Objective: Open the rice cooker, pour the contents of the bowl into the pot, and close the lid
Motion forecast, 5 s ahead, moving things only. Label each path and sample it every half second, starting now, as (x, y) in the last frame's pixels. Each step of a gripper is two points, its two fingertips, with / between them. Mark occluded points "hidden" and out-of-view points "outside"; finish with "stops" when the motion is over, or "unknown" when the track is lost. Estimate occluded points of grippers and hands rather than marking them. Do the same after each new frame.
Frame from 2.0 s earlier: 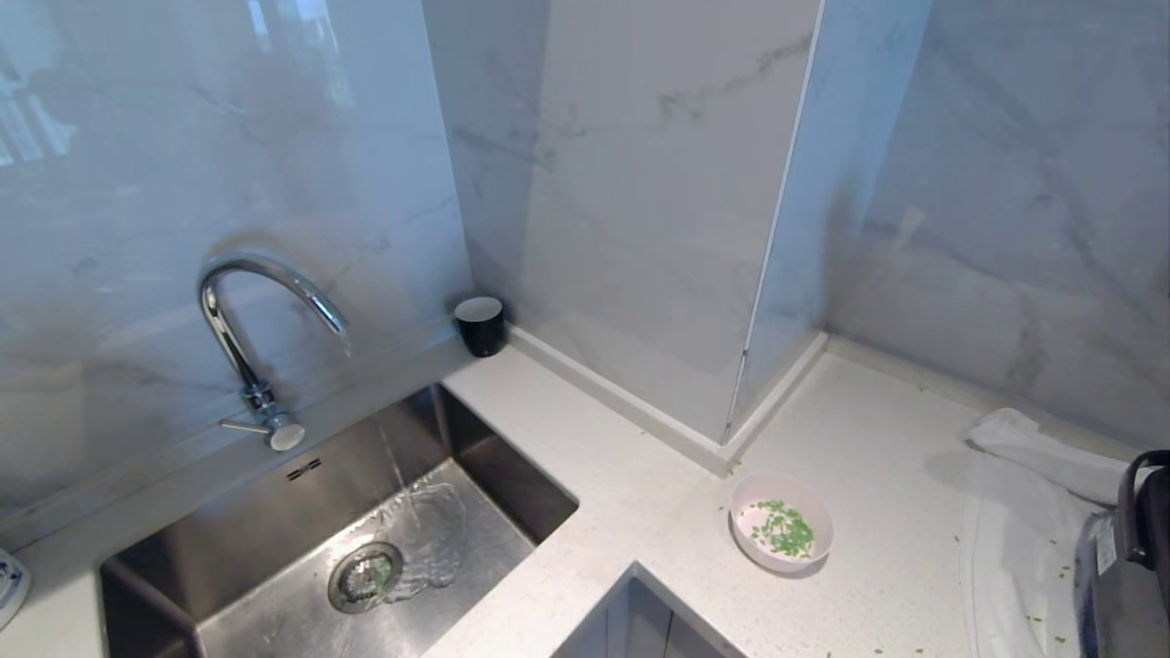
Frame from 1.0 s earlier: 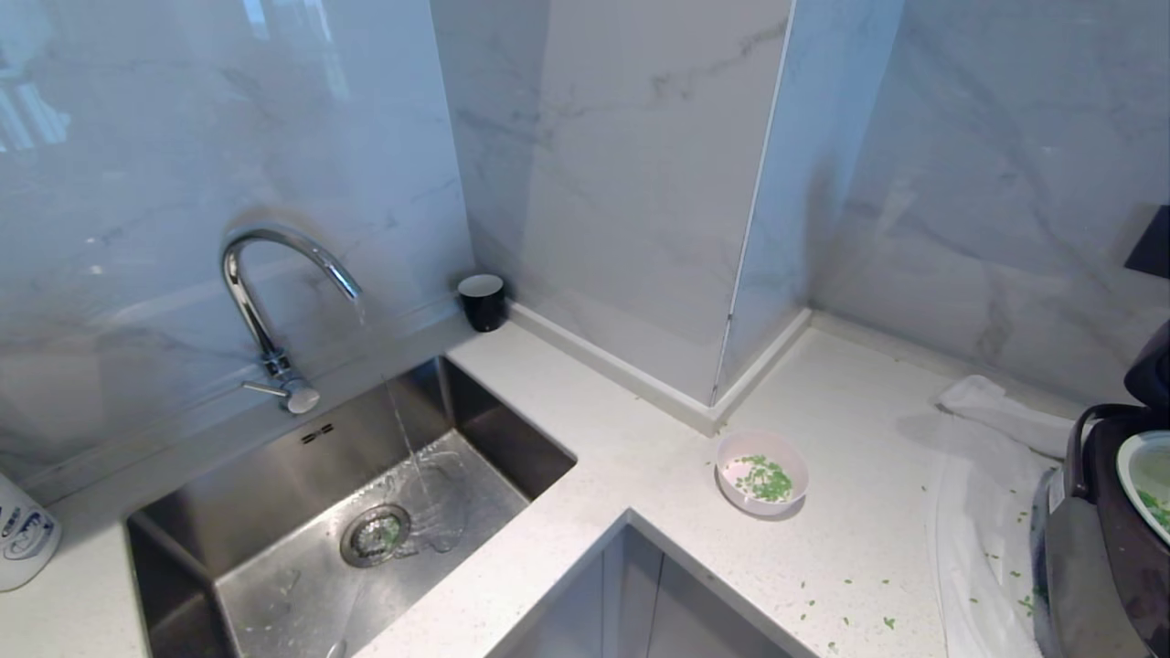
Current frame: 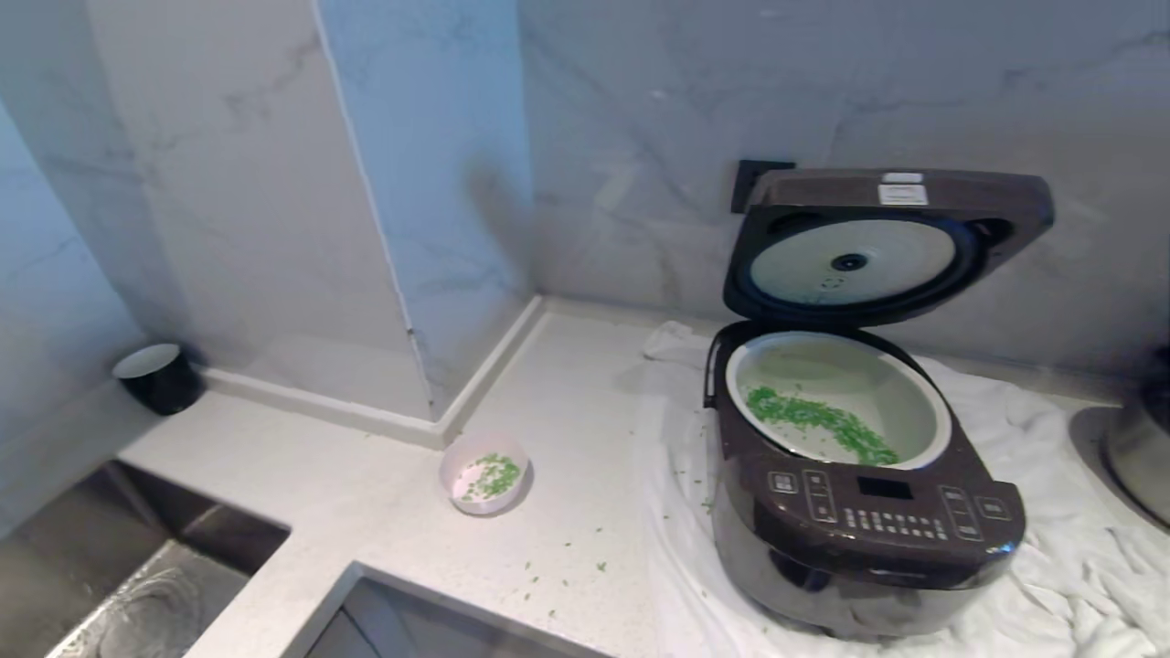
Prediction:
pink bowl with green bits: (484, 473) (397, 497) stops
robot's left gripper: outside outside outside outside (17, 481)/(21, 482) (320, 402)/(324, 402) (311, 534)/(315, 535) (307, 495)/(311, 495) (346, 468)/(349, 467) (297, 445)/(358, 436) (288, 465)/(369, 455)

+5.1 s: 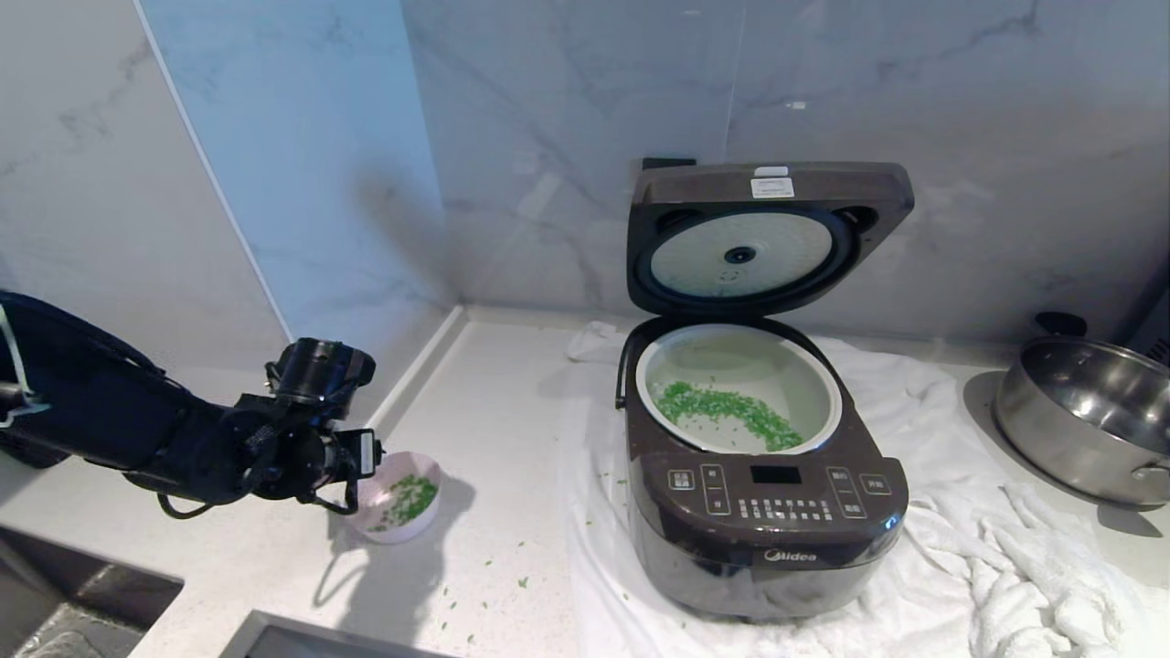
pink bowl with green bits: (397, 499) (388, 495) (388, 495) (384, 497) (380, 503) (355, 527) (311, 553) (270, 573) (226, 592) (168, 605) (77, 607)
robot's left gripper: (285, 466)/(368, 456) (277, 493)/(361, 482) (285, 524)/(371, 512) (311, 526)/(358, 520) (329, 516)/(334, 516) (300, 525)/(304, 524) (260, 562)/(264, 560) (203, 594)/(208, 591) (168, 597)/(173, 595) (114, 646)/(118, 643) (27, 650)/(31, 646)

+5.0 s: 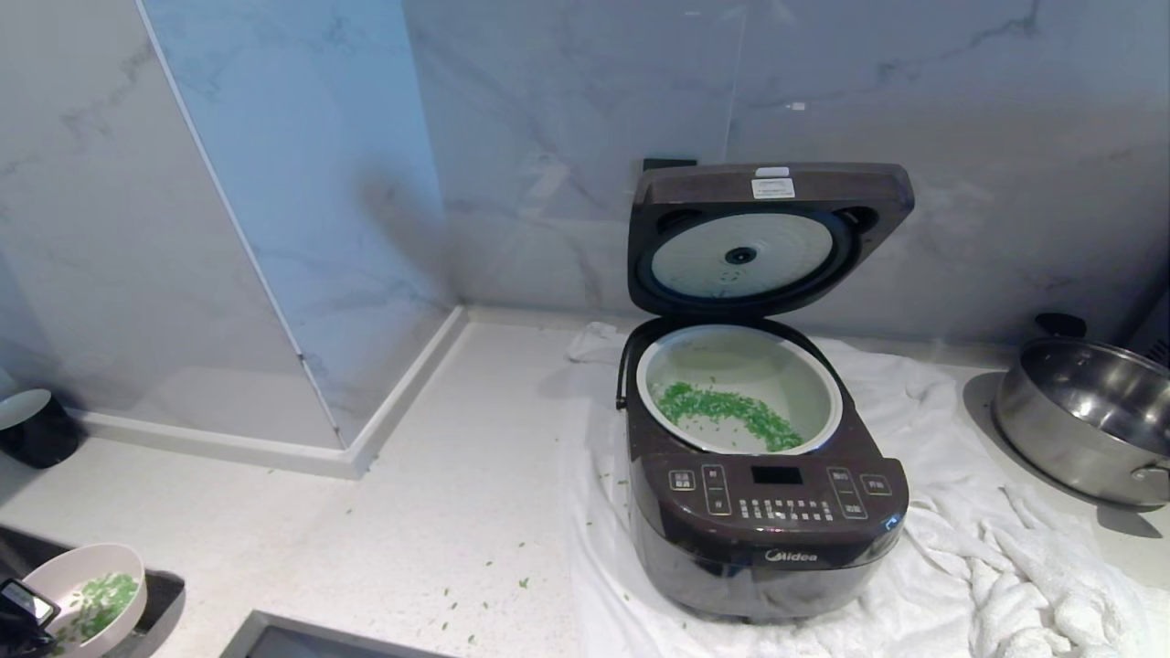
pink bowl with green bits: (77, 607) (32, 613) (5, 616) hidden hidden hidden hidden hidden hidden hidden hidden
robot's left gripper: (27, 650)/(31, 646) outside outside outside outside outside outside stops

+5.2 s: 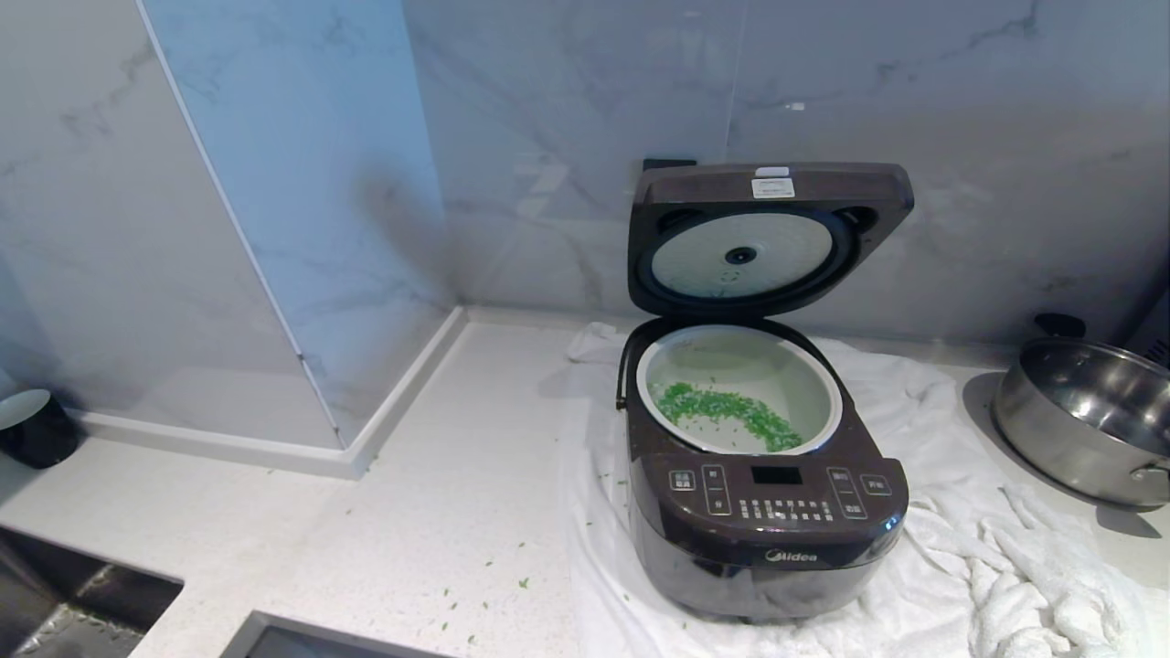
pink bowl with green bits: hidden hidden hidden hidden (2, 643) (9, 628) (97, 581) (220, 533) (332, 536) (421, 539) (442, 544)
robot's left gripper: outside outside outside outside outside outside (53, 623)/(57, 619) (173, 568)/(177, 564) (292, 559)/(296, 556) (374, 553)/(378, 551) (400, 555)/(404, 553)

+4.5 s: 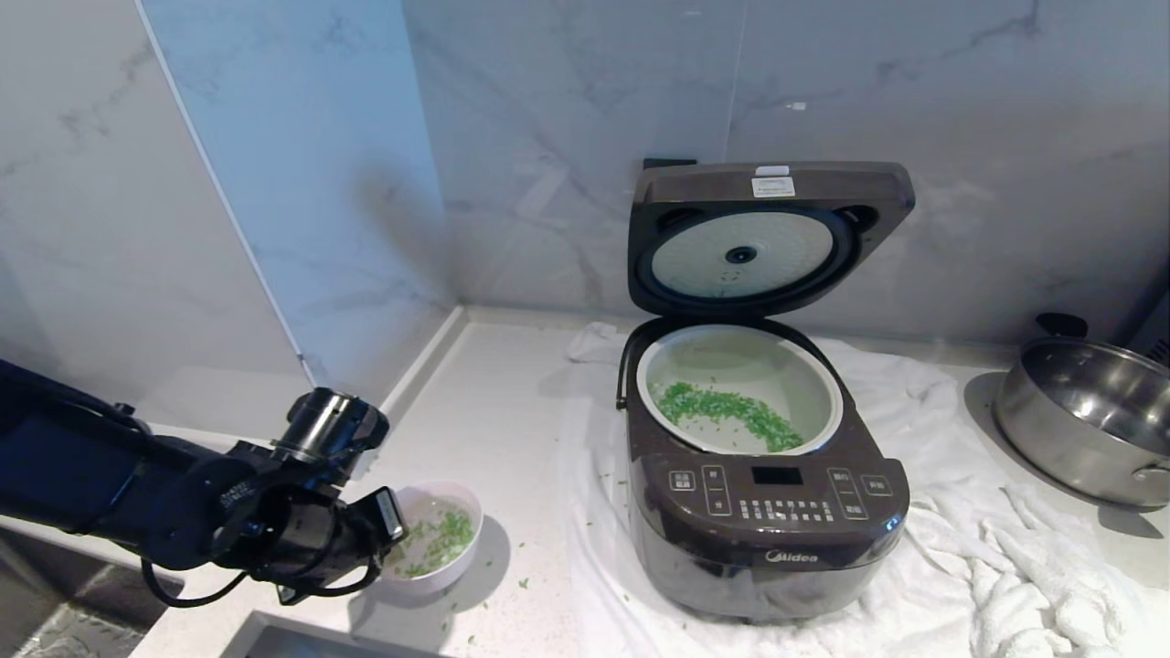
robot's left gripper: (379, 553)/(383, 551) (400, 556)/(404, 554) (385, 564)/(423, 542) (365, 570)/(432, 530) (339, 559)/(420, 510) (304, 517)/(393, 461) (275, 459)/(321, 443) (220, 458)/(223, 458) (105, 525)/(109, 527) outside outside

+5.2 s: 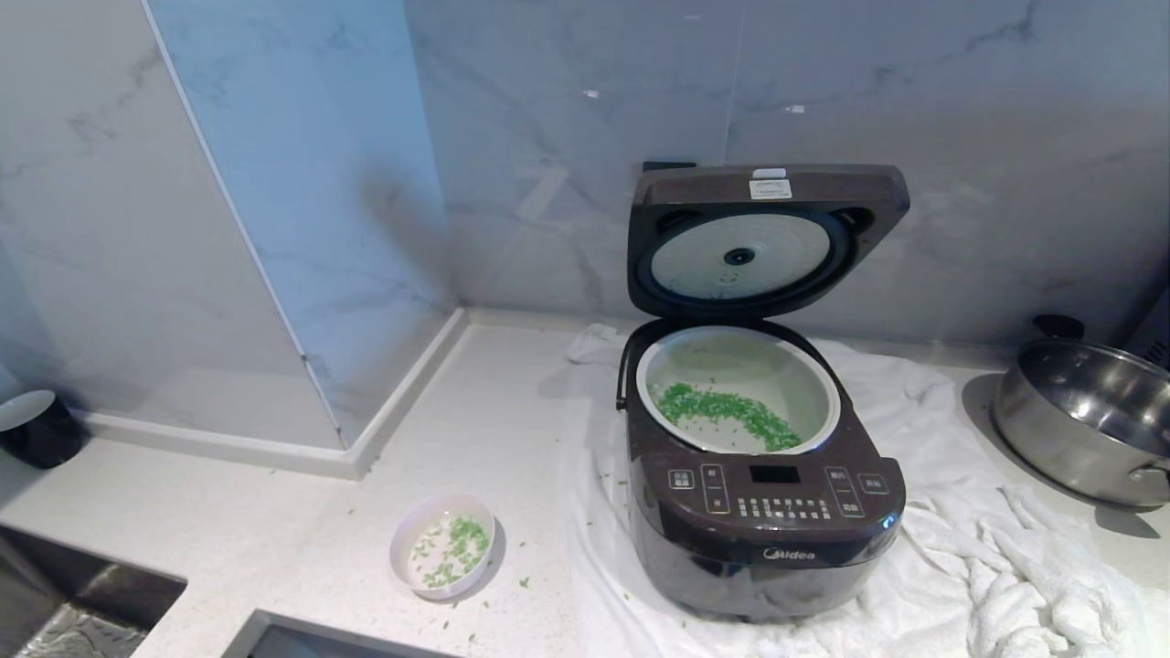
pink bowl with green bits: (441, 547) (441, 547) (441, 547) (445, 536) (464, 523) (585, 510) (673, 504) (691, 515) (695, 529) (699, 540) (702, 547)
robot's left gripper: outside outside outside outside outside outside outside outside outside outside (60, 563)/(65, 562)

